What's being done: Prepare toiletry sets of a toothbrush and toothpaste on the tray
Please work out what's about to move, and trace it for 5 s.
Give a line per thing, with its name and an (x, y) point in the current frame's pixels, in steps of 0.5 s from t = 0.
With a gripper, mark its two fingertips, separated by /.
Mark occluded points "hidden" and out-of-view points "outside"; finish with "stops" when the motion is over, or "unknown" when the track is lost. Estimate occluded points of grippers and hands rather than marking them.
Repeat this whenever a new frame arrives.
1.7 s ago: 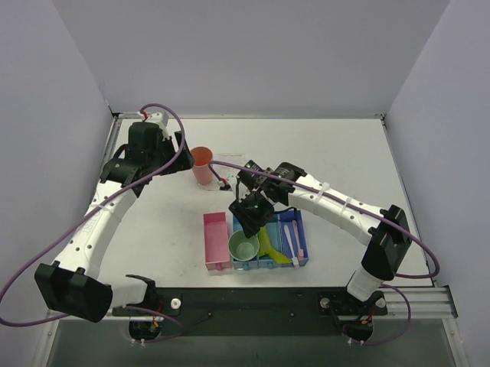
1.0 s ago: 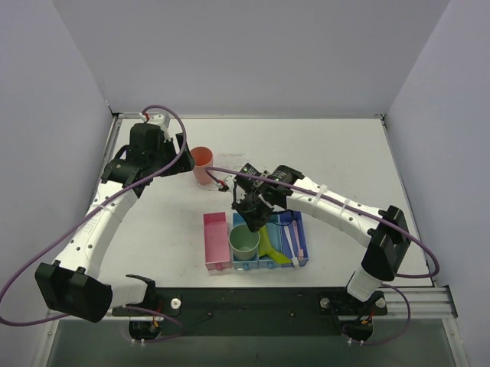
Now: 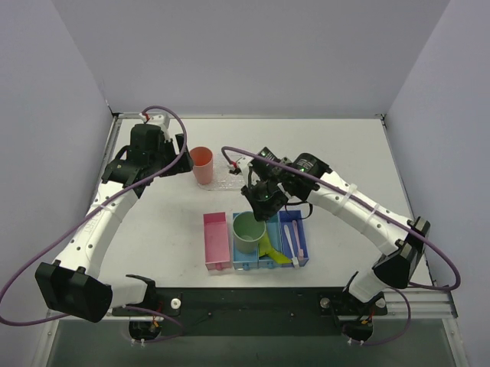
green cup: (249, 232) (270, 192) (285, 158) (276, 151) (267, 157) (265, 160) (264, 163) stops
robot's left gripper: (170, 167)/(193, 163) (164, 155)/(188, 150) (161, 151)/(185, 147) (157, 155)/(182, 151) (157, 158)/(182, 154) stops
robot's right gripper: (257, 218)/(257, 218) (278, 175)/(278, 175) (303, 154)/(303, 154) (289, 147)/(289, 147) (280, 153)/(280, 153) (277, 155)/(277, 155) (276, 157)/(276, 157) stops

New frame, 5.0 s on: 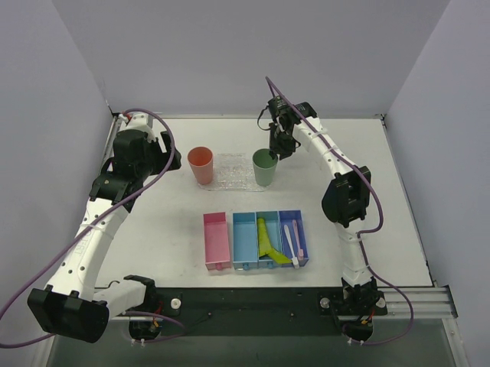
lime green toothpaste tube: (264, 237) (264, 237) (264, 237) (264, 237) (264, 237) (264, 237) (264, 237) (264, 237) (266, 234) (266, 224) (265, 213)
robot's left gripper: (155, 159)/(180, 154) (155, 159)/(179, 154) (159, 160)/(184, 157) (173, 167)/(197, 167) (173, 168)/(198, 169) (171, 168)/(196, 169) (171, 168)/(196, 169) (171, 169)/(196, 170) (171, 168)/(196, 170) (187, 169)/(210, 177) (215, 179)/(231, 197)
robot's right gripper: (274, 158)/(277, 158) (273, 152)/(278, 152) (279, 197)/(285, 196) (275, 243)/(283, 236) (262, 239)/(268, 235) (265, 247)/(271, 244) (264, 246)/(268, 244) (265, 244)/(265, 244) (269, 237)/(269, 237) (270, 229)/(270, 229) (270, 218)/(271, 219)

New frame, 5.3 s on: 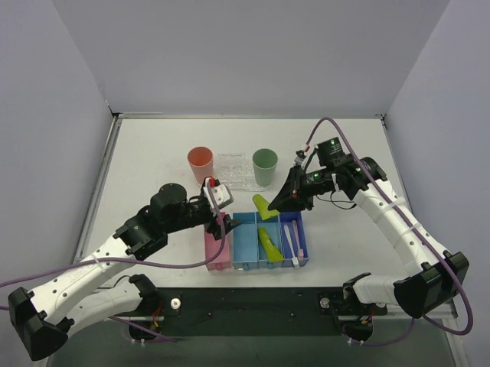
lime green toothpaste tube: (265, 207) (263, 207) (262, 208) (260, 209) (246, 199) (239, 192) (240, 192) (241, 192) (241, 190) (244, 185) (246, 170)
robot's left gripper: (230, 197)/(242, 222) (243, 193)/(255, 218) (254, 198)/(264, 224) (259, 204)/(264, 218) (255, 204)/(258, 211) (243, 189)/(246, 195) (247, 195)/(248, 201) (247, 193)/(249, 198) (248, 192)/(249, 197) (241, 178)/(249, 195) (206, 157)/(222, 168)
robot's right gripper: (269, 209)/(269, 210) (267, 208)/(267, 209) (264, 209)/(265, 209) (262, 212)/(262, 212) (263, 197)/(266, 202) (266, 159)/(272, 160) (240, 168)/(244, 166) (238, 171)/(241, 168) (239, 173)/(239, 173) (243, 169)/(243, 169) (249, 153)/(249, 153)

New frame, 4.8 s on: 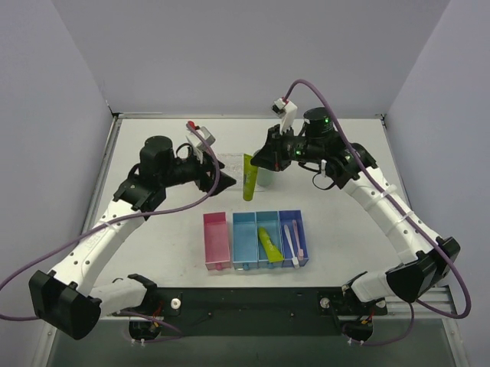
lime green toothpaste tube: (250, 177) (240, 155) (233, 142) (232, 139) (233, 144) (234, 146) (236, 146) (235, 145) (236, 150) (237, 151) (237, 156)
robot's left gripper: (224, 165)/(237, 180) (181, 150)/(200, 152) (173, 150)/(192, 149) (172, 146)/(191, 145) (172, 145)/(191, 143) (173, 144)/(192, 142) (173, 142)/(192, 140) stops
robot's right gripper: (251, 161)/(251, 161) (240, 143)/(240, 143) (233, 131)/(233, 131) (233, 128)/(233, 128) (233, 130)/(233, 130) (234, 133)/(234, 133) (236, 134)/(236, 134) (235, 132)/(235, 132) (235, 139)/(235, 139) (237, 139)/(237, 139) (237, 143)/(237, 143)

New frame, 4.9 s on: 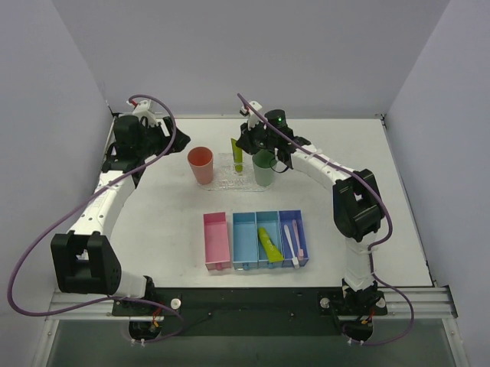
lime green toothpaste tube: (269, 245) (269, 245) (269, 245) (269, 245) (269, 245) (269, 245) (269, 245) (269, 245) (270, 245) (270, 244) (271, 230)
robot's left gripper: (172, 140)/(189, 137) (171, 141)/(188, 138) (171, 143)/(189, 140) (173, 147)/(190, 144) (193, 158)/(212, 162) (210, 169)/(229, 181) (206, 170)/(225, 182) (204, 170)/(224, 182) (202, 170)/(223, 182) (200, 170)/(220, 182) (197, 166)/(220, 178)
robot's right gripper: (237, 143)/(237, 143) (237, 143)/(237, 142) (234, 144)/(237, 141) (230, 137)/(235, 135) (261, 188)/(266, 186) (262, 234)/(269, 231) (265, 243)/(273, 240) (264, 246)/(272, 243) (263, 247)/(270, 243) (264, 246)/(269, 244) (267, 232)/(271, 230)

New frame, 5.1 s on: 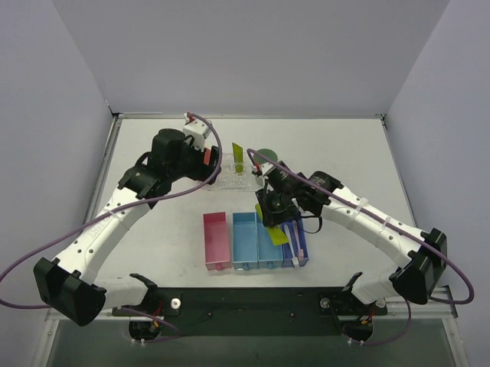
lime green toothpaste tube: (271, 225) (258, 192) (245, 177) (238, 167) (235, 163) (232, 158) (223, 140) (220, 129) (217, 127) (221, 133) (231, 149)
robot's left gripper: (197, 159)/(220, 169) (204, 145)/(222, 144) (213, 146)/(226, 140) (218, 146)/(229, 138) (222, 142)/(227, 138) (219, 139)/(222, 135) (204, 125)/(206, 120) (201, 114)/(202, 110) (199, 112)/(200, 108) (199, 115)/(201, 111) (189, 118)/(197, 115)
robot's right gripper: (266, 223)/(269, 221) (253, 190)/(256, 188) (240, 174)/(242, 172) (233, 164)/(234, 162) (228, 156)/(229, 155) (225, 156)/(234, 147) (244, 138)/(255, 138) (236, 130)/(241, 132) (232, 129)/(232, 130) (234, 132)/(234, 132) (249, 149)/(249, 149)

